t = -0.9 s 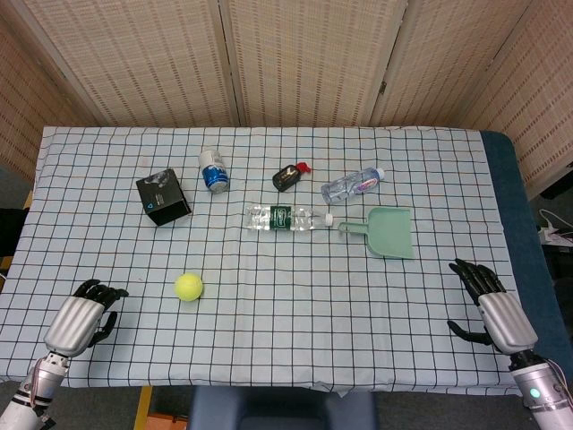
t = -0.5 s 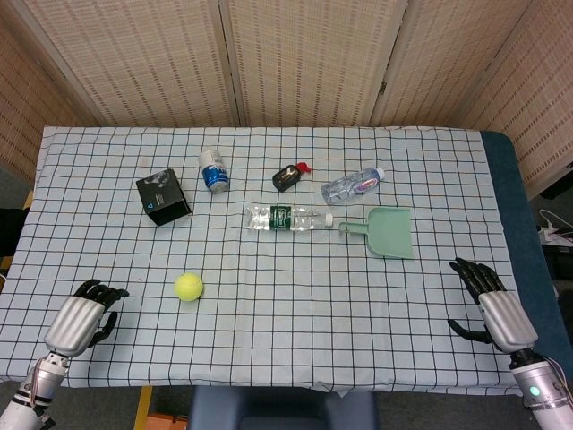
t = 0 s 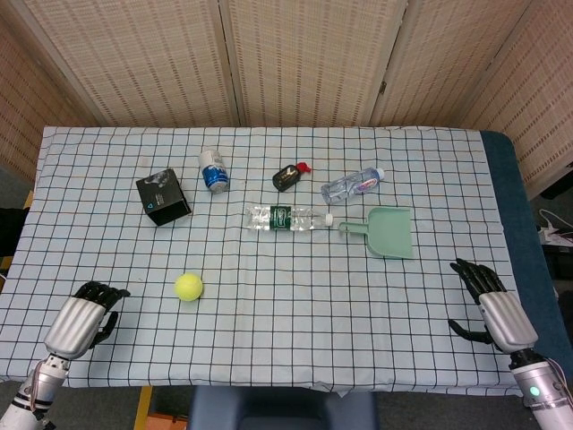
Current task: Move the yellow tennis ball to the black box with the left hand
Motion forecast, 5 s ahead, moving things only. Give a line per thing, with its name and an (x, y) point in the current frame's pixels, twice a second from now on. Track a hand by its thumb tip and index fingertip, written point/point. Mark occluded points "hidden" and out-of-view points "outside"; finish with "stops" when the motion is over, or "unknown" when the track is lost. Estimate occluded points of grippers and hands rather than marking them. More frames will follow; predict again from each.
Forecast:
yellow tennis ball: (188, 287) (188, 287) (188, 287) (188, 287) (188, 286) (188, 283) (186, 276) (185, 269) (186, 258) (187, 252) (186, 245)
left robot hand: (116, 313)/(130, 294) (121, 322)/(133, 322) (154, 323)/(165, 331) (170, 320)/(186, 326) (174, 314)/(195, 314) (178, 311)/(199, 305) (182, 304)/(202, 295) (185, 296)/(205, 286) (185, 287)/(203, 278) (187, 279)/(203, 271) (187, 271)/(202, 264)

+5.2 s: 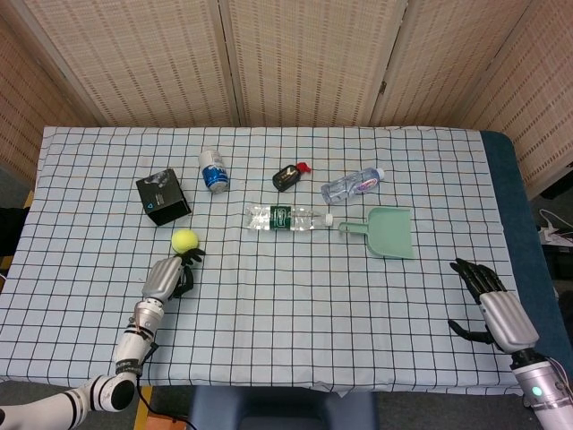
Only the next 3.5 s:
yellow tennis ball: (184, 241) (183, 234) (181, 227) (179, 221) (177, 214) (173, 206) (167, 201) hidden
left robot hand: (187, 267)/(201, 261) (186, 259)/(198, 252) (186, 252)/(195, 247) (189, 245)/(194, 242) (190, 236)/(193, 230) (193, 234)/(195, 219) (189, 230)/(190, 212) (184, 231)/(184, 212)

